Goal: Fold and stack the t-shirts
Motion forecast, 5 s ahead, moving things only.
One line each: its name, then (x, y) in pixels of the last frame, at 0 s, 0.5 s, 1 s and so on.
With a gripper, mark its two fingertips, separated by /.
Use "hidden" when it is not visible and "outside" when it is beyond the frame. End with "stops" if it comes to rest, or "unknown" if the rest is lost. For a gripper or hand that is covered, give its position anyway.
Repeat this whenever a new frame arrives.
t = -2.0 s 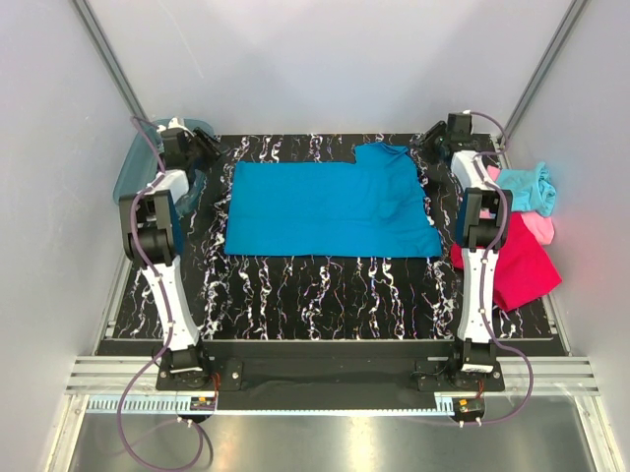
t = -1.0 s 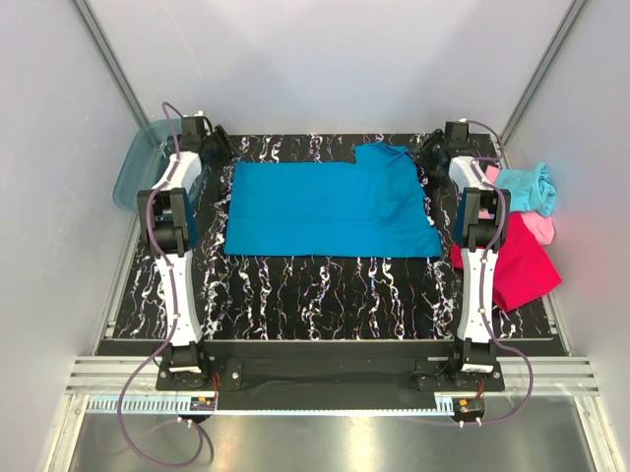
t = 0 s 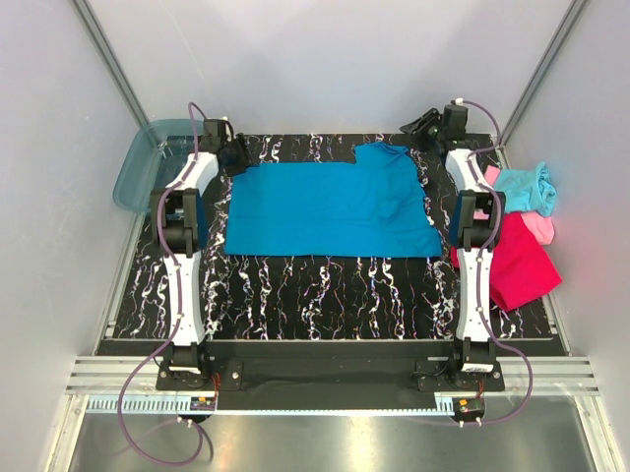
robot's left gripper: (245, 170)/(257, 164) (236, 174)/(249, 169) (227, 176)/(241, 171) (234, 178)/(247, 172) (238, 175)/(249, 168) stops
robot's right gripper: (400, 127)/(406, 136) (395, 142)/(401, 151) (395, 146)/(401, 154) (397, 147)/(403, 156) (398, 146)/(403, 155) (399, 143)/(404, 151) (401, 149)/(406, 157) (405, 138)/(410, 146) (405, 144)/(411, 152) stops

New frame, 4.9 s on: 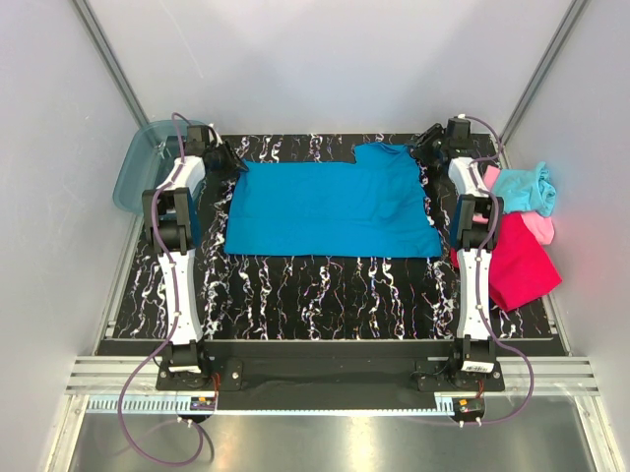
blue t-shirt: (335, 206) (335, 206) (335, 206) (335, 206) (333, 204) (331, 201) (328, 201) (326, 214) (328, 219) stops
robot's left gripper: (239, 174)/(247, 169) (240, 174)/(247, 169) (242, 174)/(242, 174) (242, 177)/(242, 177) (236, 151)/(236, 151) (237, 162)/(237, 162) (229, 176)/(229, 176) (227, 200)/(227, 200) (228, 224)/(228, 224) (224, 232)/(224, 232) (223, 247)/(232, 237)
robot's right gripper: (406, 142)/(411, 151) (397, 143)/(402, 150) (397, 149)/(397, 149) (398, 148)/(398, 148) (403, 127)/(403, 127) (409, 129)/(409, 129) (413, 145)/(413, 145) (420, 188)/(420, 188) (422, 213)/(422, 213) (420, 220)/(420, 220) (415, 218)/(424, 232)

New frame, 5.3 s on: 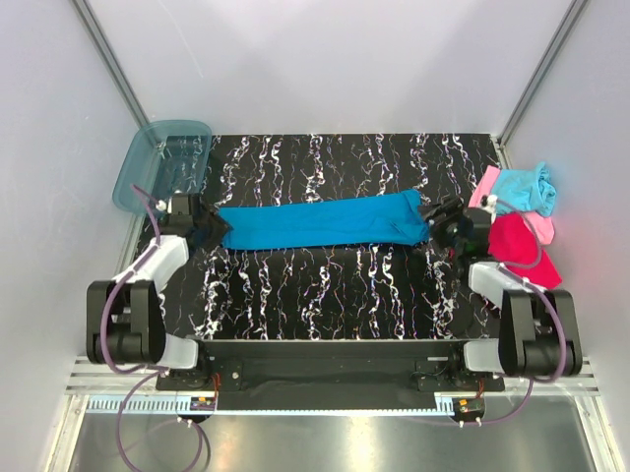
robot's left gripper: (222, 239)/(231, 228) (232, 193)/(244, 182) (250, 235)/(260, 224) (250, 235)/(259, 224) (254, 219)/(264, 208) (241, 231)/(252, 219) (243, 259)/(253, 247) (240, 249)/(252, 237) (234, 246)/(244, 235) (241, 243)/(241, 243) (292, 271)/(292, 271)
robot's right gripper: (418, 206)/(429, 224) (428, 172)/(441, 192) (393, 214)/(408, 233) (393, 217)/(407, 238) (400, 184)/(416, 204) (416, 207)/(434, 228) (405, 237)/(421, 260) (402, 228)/(415, 252) (400, 218)/(412, 242) (412, 226)/(412, 226) (402, 184)/(402, 184)

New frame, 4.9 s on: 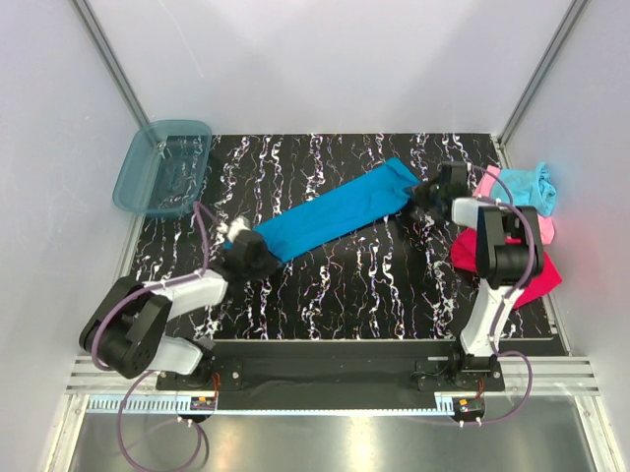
blue t-shirt: (327, 215) (342, 242) (347, 256) stops
robot's left gripper: (280, 261)/(280, 261) (354, 306)/(354, 306) (384, 310)/(384, 310) (366, 313)/(366, 313) (359, 309)/(359, 309) (361, 304)/(385, 309) (320, 265)/(348, 268) (290, 287)/(314, 284) (296, 282)/(319, 280) (296, 282)/(319, 280) (291, 285)/(314, 283)
robot's right gripper: (405, 192)/(405, 192) (383, 168)/(383, 168) (354, 176)/(354, 176) (359, 184)/(361, 187) (358, 165)/(375, 183) (368, 154)/(387, 173) (372, 209)/(392, 227) (376, 261)/(391, 278) (370, 256)/(387, 272) (365, 282)/(390, 294) (356, 292)/(386, 299)

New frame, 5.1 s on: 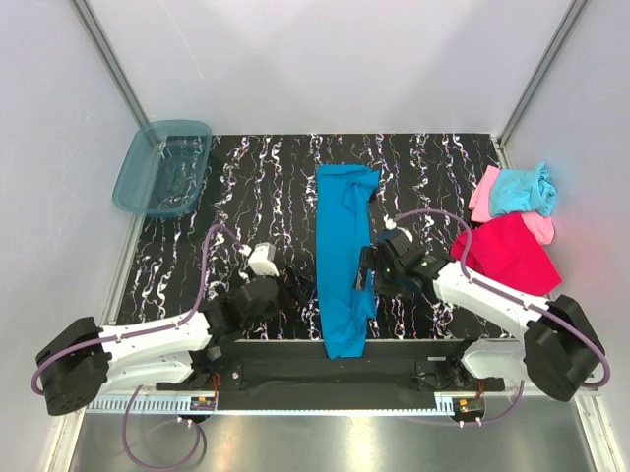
robot's left gripper: (291, 285)/(314, 283) (291, 286)/(314, 284) (292, 286)/(314, 284) (291, 284)/(313, 282) (291, 284)/(313, 282) (297, 285)/(320, 283) (305, 291)/(326, 290) (318, 314)/(339, 319) (326, 334)/(345, 350) (329, 333)/(348, 350) (333, 334)/(347, 348)
robot's right gripper: (355, 287)/(386, 293) (345, 285)/(375, 286) (357, 284)/(376, 283) (366, 285)/(369, 285) (370, 286)/(370, 286) (367, 336)/(367, 336) (381, 326)/(381, 326) (385, 299)/(385, 299) (385, 281)/(385, 281) stops

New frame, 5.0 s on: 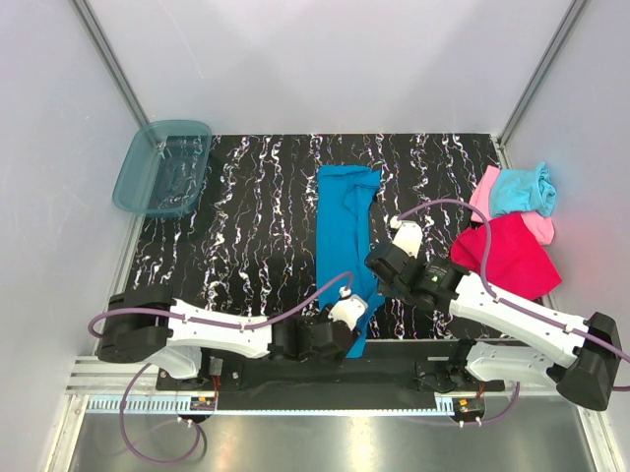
robot's left gripper: (333, 334)/(347, 348) (338, 339)/(350, 351) (340, 340)/(340, 340) (313, 321)/(313, 321) (304, 323)/(304, 323) (303, 325)/(303, 325) (289, 325)/(300, 326) (279, 324)/(300, 325) (284, 306)/(303, 306) (278, 313)/(299, 313) (286, 324)/(305, 326)
robot's right gripper: (383, 282)/(383, 282) (384, 282)/(384, 282) (386, 282)/(386, 282) (386, 291)/(386, 291) (379, 316)/(379, 316) (355, 335)/(355, 335) (354, 332)/(356, 332) (342, 323)/(369, 319) (353, 279)/(383, 279) (358, 296)/(387, 298) (361, 308)/(388, 311)

